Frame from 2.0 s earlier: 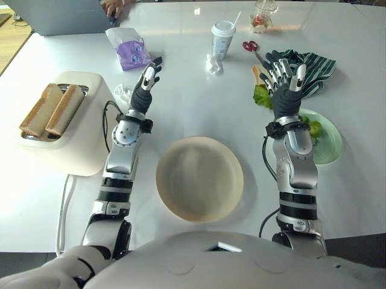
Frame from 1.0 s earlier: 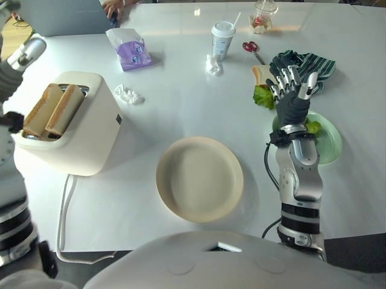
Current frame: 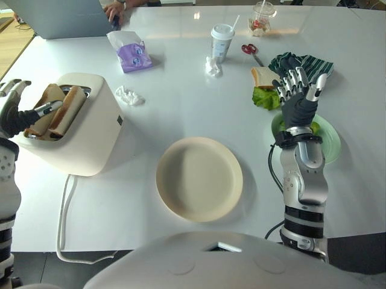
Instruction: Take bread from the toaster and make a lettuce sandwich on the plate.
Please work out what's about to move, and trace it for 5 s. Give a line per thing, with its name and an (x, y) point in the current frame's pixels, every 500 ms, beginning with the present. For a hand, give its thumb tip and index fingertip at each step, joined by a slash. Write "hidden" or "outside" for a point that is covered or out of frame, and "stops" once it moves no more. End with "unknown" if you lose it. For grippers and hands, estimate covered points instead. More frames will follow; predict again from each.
bread slice: (49, 116) (50, 117) (81, 116) (158, 115) (200, 146) (198, 169) (202, 172) stops
lettuce leaf: (299, 132) (299, 132) (299, 132) (299, 131) (300, 131) (300, 131) (300, 131) (299, 131) (301, 131) (296, 121) (258, 113)
left robot hand: (61, 104)/(30, 82) (54, 107)/(36, 92) (81, 107)/(74, 95) (152, 103)/(150, 90) (201, 129)/(203, 120) (204, 143)/(209, 134) (205, 122)/(210, 108) (192, 99)/(195, 79) (188, 88)/(188, 66) (189, 90)/(189, 66) (184, 82)/(183, 56)
right robot hand: (325, 75)/(293, 58) (326, 75)/(293, 57) (327, 72)/(295, 55) (330, 67)/(299, 51) (338, 59)/(304, 45) (335, 57)/(301, 40) (314, 74)/(304, 51) (293, 114)/(311, 87) (292, 137)/(301, 119) (295, 126)/(295, 111) (260, 123)/(255, 106)

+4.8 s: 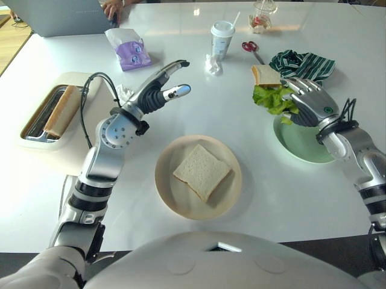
lettuce leaf: (283, 105) (220, 125) (201, 156) (209, 169) (204, 173) (200, 163) (188, 166) stops
left robot hand: (189, 89)/(189, 64) (176, 72)/(176, 45) (170, 71)/(169, 44) (169, 75)/(169, 49) (170, 74)/(169, 48) (170, 75)/(169, 48) (171, 77)/(169, 51) (142, 58)/(136, 24) (106, 89)/(85, 59) (91, 117)/(61, 92) (87, 116)/(64, 94)
right robot hand: (285, 114)/(283, 98) (222, 137)/(213, 119) (206, 166)/(195, 150) (217, 179)/(203, 163) (206, 179)/(194, 164) (206, 173)/(192, 157) (201, 192)/(181, 152) (219, 166)/(205, 129) (235, 154)/(230, 122) (236, 158)/(235, 128) (232, 161)/(231, 131)

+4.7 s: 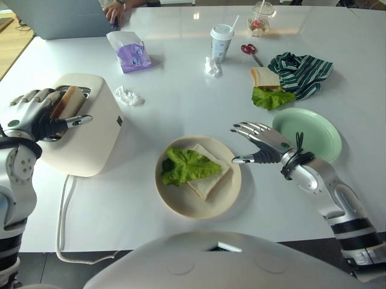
bread slice: (69, 116) (71, 116) (73, 116) (25, 58) (183, 109) (194, 135) (193, 159) (200, 166) (201, 169) (202, 166) (202, 163)
white toaster: (71, 124) (73, 124) (75, 125) (80, 125) stops
left robot hand: (91, 119)/(62, 94) (85, 115)/(65, 94) (78, 111)/(68, 93) (1, 47)/(0, 37) (169, 93)/(166, 81) (184, 121)/(180, 114) (184, 144)/(180, 136) (193, 150)/(185, 142) (194, 154)/(188, 144) (194, 151)/(190, 142) (193, 148)/(188, 139)
right robot hand: (233, 161)/(231, 131) (232, 161)/(231, 132) (232, 161)/(232, 132) (233, 157)/(234, 127) (265, 120)/(270, 84) (245, 134)/(245, 88) (221, 163)/(211, 117) (223, 196)/(187, 140) (222, 201)/(197, 158) (218, 212)/(193, 172) (214, 212)/(193, 174)

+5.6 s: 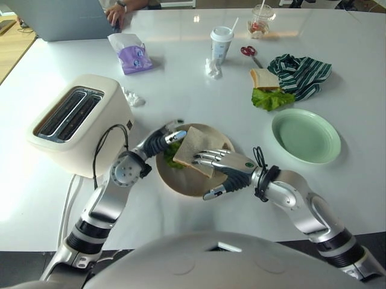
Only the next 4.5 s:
bread slice: (201, 155) (201, 149) (201, 146) (201, 146) (201, 146) (201, 132) (194, 111) (191, 102) stops
bread slice: (200, 152) (200, 145) (200, 142) (200, 143) (200, 143) (201, 129) (193, 107) (191, 98) stops
lettuce leaf: (188, 152) (189, 145) (189, 143) (189, 143) (189, 143) (190, 128) (184, 107) (181, 99) stops
beige plate: (196, 160) (197, 154) (198, 152) (198, 152) (198, 152) (198, 136) (191, 114) (188, 105) stops
left robot hand: (185, 133)/(183, 122) (161, 100)/(162, 74) (151, 132)/(156, 109) (151, 207)/(158, 199) (174, 207)/(180, 202) (176, 179)/(180, 173) (178, 148)/(181, 143) (145, 78)/(156, 57) (132, 54)/(145, 30) (149, 77)/(155, 67)
right robot hand: (204, 197)/(192, 163) (210, 174)/(197, 138) (224, 179)/(212, 154) (243, 204)/(233, 196) (227, 214)/(218, 208) (221, 187)/(213, 181) (210, 153)/(205, 146) (230, 110)/(230, 92) (242, 94)/(243, 62) (237, 96)/(234, 56)
human hand: (121, 27)/(113, 25) (120, 24)/(111, 22) (119, 24)/(111, 22) (121, 27)/(112, 25) (121, 27)/(113, 26) (121, 27)/(112, 25) (119, 22)/(111, 21) stops

